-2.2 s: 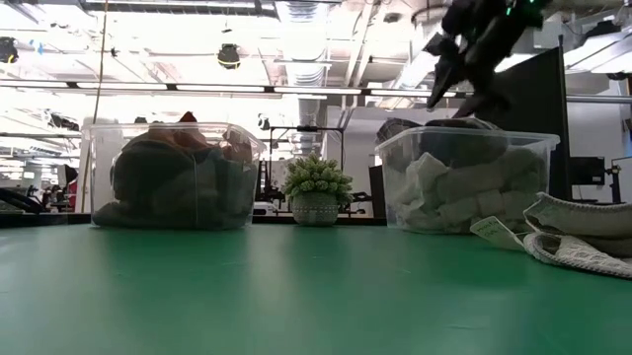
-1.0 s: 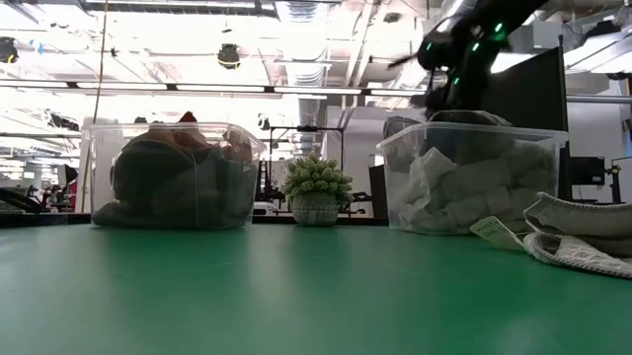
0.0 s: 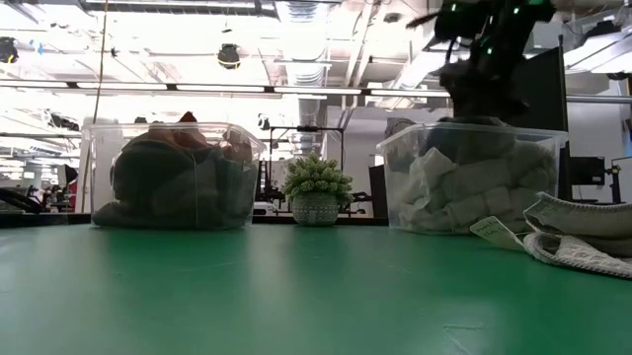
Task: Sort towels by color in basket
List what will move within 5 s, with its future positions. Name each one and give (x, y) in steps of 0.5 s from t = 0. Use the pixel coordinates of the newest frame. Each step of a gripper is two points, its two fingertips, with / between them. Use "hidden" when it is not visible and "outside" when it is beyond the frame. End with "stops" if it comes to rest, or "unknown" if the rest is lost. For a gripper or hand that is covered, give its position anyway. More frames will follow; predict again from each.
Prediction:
dark gray striped towel: (452, 141) (444, 120) (343, 27) (322, 47) (285, 52) (249, 57) (216, 67) (202, 95) (188, 124) (186, 127) (188, 122)
robot's left gripper: outside outside outside outside outside (248, 9)/(249, 7) outside (212, 78)/(212, 78) (193, 178)/(195, 177) (200, 141)/(209, 135) (198, 77)/(213, 62)
robot's right gripper: (451, 139)/(470, 149) (429, 103)/(429, 103) outside outside outside outside (426, 10)/(439, 27) (426, 6)/(439, 22) outside/(438, 16) outside/(439, 8) outside/(436, 9)

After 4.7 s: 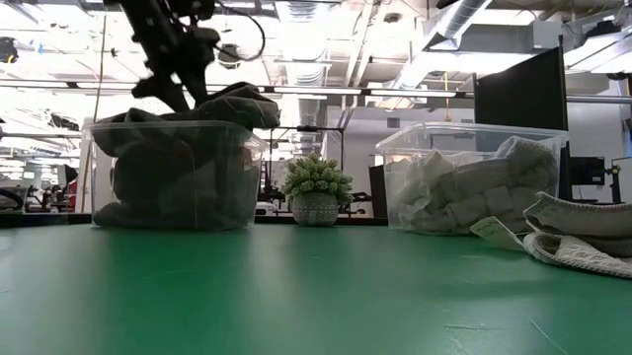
dark gray striped towel: (188, 122) (186, 125) (180, 134) (181, 126) (181, 126) (181, 127) (181, 127) (181, 127) (181, 127) (181, 127) (177, 135)
robot's left gripper: (191, 117)/(205, 106) (210, 80)/(226, 65) (188, 185)/(206, 179) (196, 96)/(210, 87) (181, 172)/(197, 168) (197, 113)/(213, 104) (224, 116)/(239, 112) (222, 130)/(238, 127) (200, 143)/(218, 140) (217, 102)/(235, 97) (196, 177)/(216, 174)
robot's right gripper: outside/(439, 8) outside/(430, 15) outside/(411, 15) outside/(421, 11) outside/(420, 13) outside/(420, 13) outside/(420, 10) outside/(420, 7) outside/(419, 6) stops

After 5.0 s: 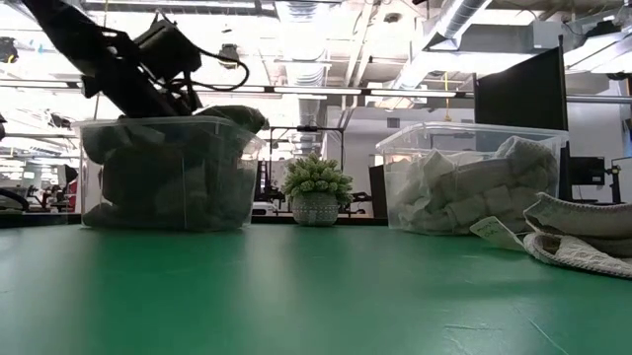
dark gray striped towel: (177, 135) (173, 134) (170, 132) (161, 130) (164, 137) (174, 130) (179, 130) (184, 131) stops
clear bin of dark towels: (167, 175) (168, 175) (169, 175) (157, 175) (164, 175) (174, 175) (178, 175) stops
robot's left gripper: (196, 177)/(216, 174) (212, 122)/(223, 130) (205, 153)/(208, 169) (202, 84)/(210, 96) (208, 156)/(214, 170) (221, 126)/(228, 137) (181, 88)/(188, 99) (149, 143)/(151, 157) (179, 114)/(180, 129) (200, 86)/(210, 88) (211, 59)/(218, 38)

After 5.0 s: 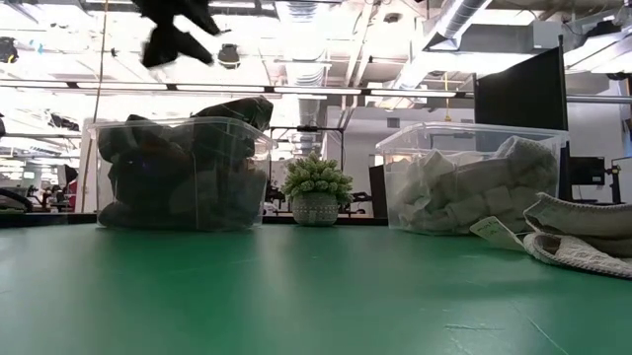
thin white towel: hidden hidden hidden hidden (62, 146) (134, 48) (202, 41) (227, 36) (252, 32) (348, 69) (445, 106)
robot's left gripper: (211, 59)/(218, 38) outside outside outside (78, 97)/(78, 97) (176, 2)/(176, 2) outside outside outside outside (236, 8)/outside
robot's right gripper: outside/(418, 1) outside/(418, 6) outside outside outside outside outside outside/(260, 3) outside (367, 37)/(369, 39) (444, 97)/(446, 97)

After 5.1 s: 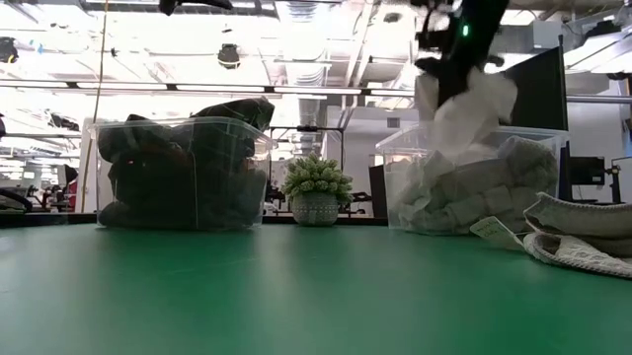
thin white towel: (464, 113) (466, 143) (470, 147) (471, 133) (471, 115) (478, 122) (485, 128) (490, 123) (486, 118) (484, 124) (486, 145)
clear bin of white towels: (472, 178) (488, 180) (501, 180) (510, 167) (517, 150) (517, 163) (517, 176) stops
robot's left gripper: (231, 6)/outside (223, 5)/outside (223, 4)/outside (225, 1)/outside outside (225, 1)/outside (225, 1)/outside outside outside outside outside
robot's right gripper: (440, 113)/(442, 112) (442, 180)/(445, 181) (445, 185)/(450, 186) (435, 168)/(449, 174) (436, 151)/(448, 157) (432, 151)/(437, 154) (427, 147)/(438, 154) (445, 117)/(468, 132) (442, 46)/(467, 78) (444, 44)/(470, 80) (430, 148)/(461, 186)

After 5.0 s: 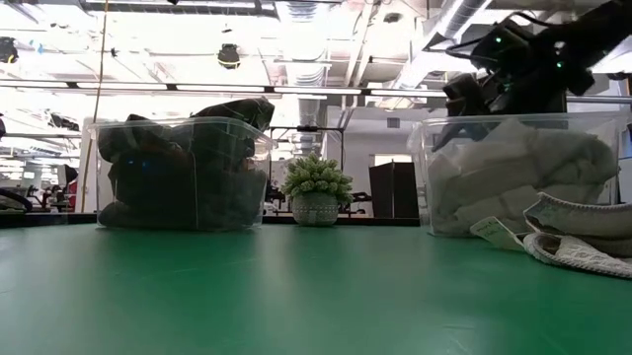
off-white textured towel with tag: (578, 237) (578, 237) (578, 237) (577, 235) (575, 233) (496, 137) (417, 41) (541, 61) (538, 136) stops
robot's left gripper: outside outside (226, 3)/outside (228, 1)/outside outside outside stops
robot's right gripper: (430, 148)/(461, 186) (441, 107)/(470, 141) (513, 43)/(514, 94) outside/(614, 195) outside (482, 137)/(482, 139) outside/(446, 1) (537, 49)/(538, 50) (509, 144)/(511, 144) (496, 183)/(504, 185) (486, 105)/(515, 120)

